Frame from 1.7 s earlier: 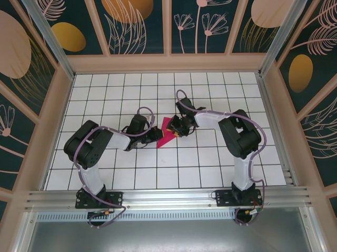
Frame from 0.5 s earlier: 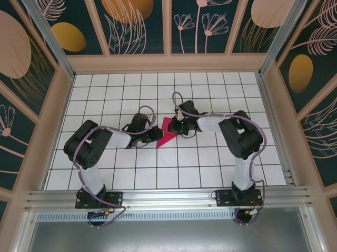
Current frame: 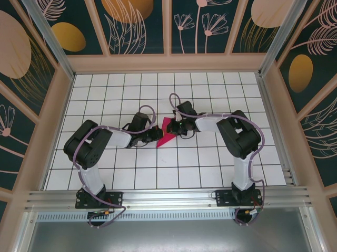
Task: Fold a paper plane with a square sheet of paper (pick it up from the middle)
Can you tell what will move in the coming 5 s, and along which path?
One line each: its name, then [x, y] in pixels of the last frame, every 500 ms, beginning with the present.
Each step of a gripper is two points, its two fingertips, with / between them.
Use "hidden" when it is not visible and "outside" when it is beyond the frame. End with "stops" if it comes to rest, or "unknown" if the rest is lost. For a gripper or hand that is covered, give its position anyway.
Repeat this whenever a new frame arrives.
robot's left gripper: [163, 135]/[163, 134] [163, 135]/[163, 135] [163, 135]/[163, 135] [163, 135]/[163, 135] [163, 135]/[163, 135] [162, 134]/[163, 134] [163, 134]/[163, 134] [163, 134]/[163, 134] [163, 124]/[164, 123] [165, 130]/[166, 130] [163, 137]/[164, 137]
robot's right gripper: [168, 131]/[168, 132] [167, 128]/[167, 128] [176, 121]/[176, 121] [166, 127]/[166, 127] [172, 124]/[172, 124] [183, 112]/[184, 112] [168, 123]/[168, 123] [168, 129]/[168, 129] stops

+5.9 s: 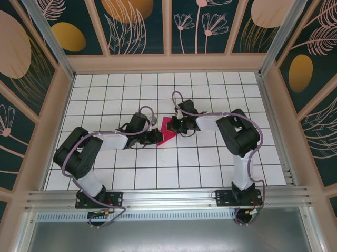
robot's left gripper: [163, 138]/[163, 138] [161, 144]/[161, 144] [160, 145]/[161, 145] [164, 134]/[164, 134] [163, 139]/[164, 139] [161, 143]/[161, 143] [159, 146]/[160, 146] [157, 148]/[158, 148] [158, 140]/[159, 140] [160, 142]/[160, 142] [160, 142]/[160, 142]

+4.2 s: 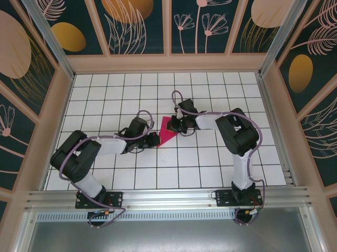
robot's left gripper: [160, 141]/[160, 141] [159, 142]/[160, 142] [160, 142]/[160, 142] [160, 142]/[160, 142] [160, 143]/[160, 143] [160, 143]/[160, 143] [157, 134]/[162, 133] [158, 132]/[161, 131] [157, 131]/[160, 130] stops
robot's right gripper: [167, 129]/[168, 129] [167, 129]/[167, 129] [163, 136]/[164, 136] [162, 137]/[162, 137] [169, 125]/[169, 125] [177, 113]/[177, 113] [178, 116]/[183, 119] [169, 126]/[174, 129] [167, 124]/[172, 127] [165, 124]/[168, 126] [166, 128]/[166, 128]

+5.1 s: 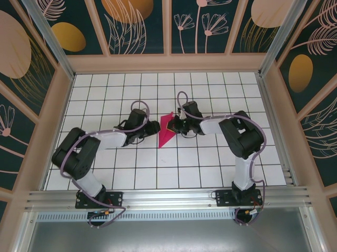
folded pink paper: [167, 128] [169, 111] [165, 110] [161, 108] hidden hidden [156, 120] [159, 123] [162, 127] [171, 128] [169, 129]
robot's left gripper: [153, 129]/[159, 127] [156, 123]/[164, 120] [162, 120]/[166, 118] [159, 117]/[159, 117] [148, 110]/[148, 110] [148, 121]/[159, 122] [125, 119]/[142, 115] [109, 128]/[125, 120] [113, 127]/[129, 119] [119, 127]/[134, 120] [124, 126]/[139, 119]
robot's right gripper: [167, 127]/[167, 127] [170, 110]/[170, 110] [167, 110]/[167, 110] [170, 111]/[174, 114] [183, 113]/[192, 117] [191, 116]/[200, 121] [163, 118]/[170, 120] [142, 124]/[146, 125] [156, 134]/[161, 133] [166, 128]/[172, 128] [161, 127]/[166, 127]

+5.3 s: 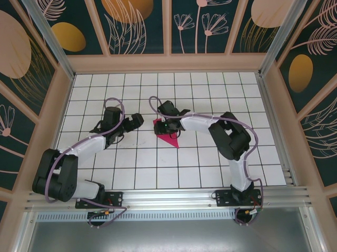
robot's left gripper: [127, 126]/[141, 119] [135, 128]/[146, 121] [145, 133]/[155, 125] [152, 135]/[161, 128] [155, 134]/[163, 127] [157, 135]/[163, 129] [161, 130]/[162, 130] [161, 130]/[162, 130] [161, 130]/[162, 130] [161, 130]/[162, 129] [155, 127]/[160, 121]
robot's right gripper: [157, 131]/[163, 130] [166, 131]/[170, 131] [168, 130]/[172, 132] [171, 131]/[174, 133] [172, 131]/[174, 133] [172, 131]/[175, 133] [170, 129]/[176, 132] [171, 130]/[180, 127] [166, 142]/[174, 136] [166, 137]/[169, 134] [167, 135]/[168, 135]

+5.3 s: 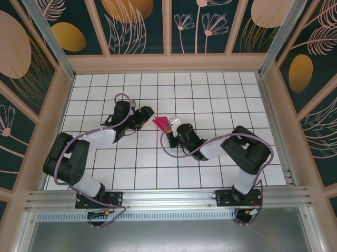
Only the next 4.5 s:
robot's left gripper: [148, 119]/[153, 112] [147, 126]/[153, 120] [151, 125]/[155, 121] [154, 127]/[157, 123] [156, 130]/[158, 127] [157, 130]/[159, 128] [159, 130]/[161, 128] stops

